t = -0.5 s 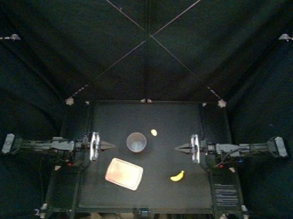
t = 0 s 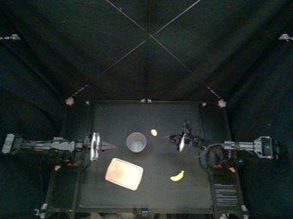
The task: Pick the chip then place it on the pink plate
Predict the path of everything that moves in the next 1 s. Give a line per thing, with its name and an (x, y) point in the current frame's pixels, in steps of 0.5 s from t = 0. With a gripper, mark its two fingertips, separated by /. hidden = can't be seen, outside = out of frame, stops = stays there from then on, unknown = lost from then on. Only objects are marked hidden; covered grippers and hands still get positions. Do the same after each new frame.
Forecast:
right gripper: (169, 141)/(165, 136) (162, 139)/(158, 133) (156, 135)/(152, 130)

